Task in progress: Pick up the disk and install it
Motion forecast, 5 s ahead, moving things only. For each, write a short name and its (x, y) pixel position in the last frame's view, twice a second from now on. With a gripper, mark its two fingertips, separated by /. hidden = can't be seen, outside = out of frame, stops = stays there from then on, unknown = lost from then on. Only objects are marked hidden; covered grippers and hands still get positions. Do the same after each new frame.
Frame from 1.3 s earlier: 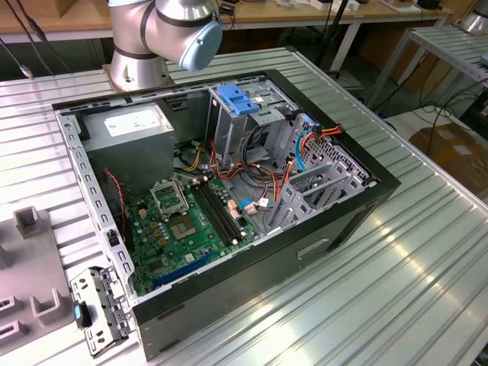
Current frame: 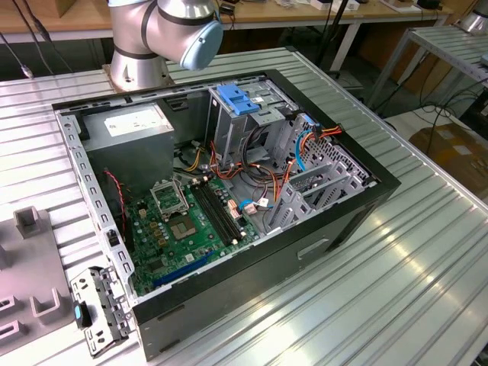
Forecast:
hard disk in blue caddy: hidden hidden hidden hidden hidden (8, 109) (11, 101) (14, 92) (16, 85) (19, 79) (22, 73)

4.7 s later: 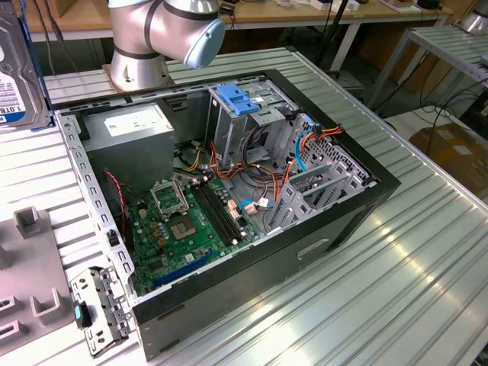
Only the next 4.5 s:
hard disk in blue caddy: (20, 76) (23, 72) (26, 71) (29, 72) (31, 75) (33, 77) (37, 79) (42, 77) (47, 76) (52, 75)
gripper: outside outside outside outside outside outside outside outside outside outside/(2, 64)

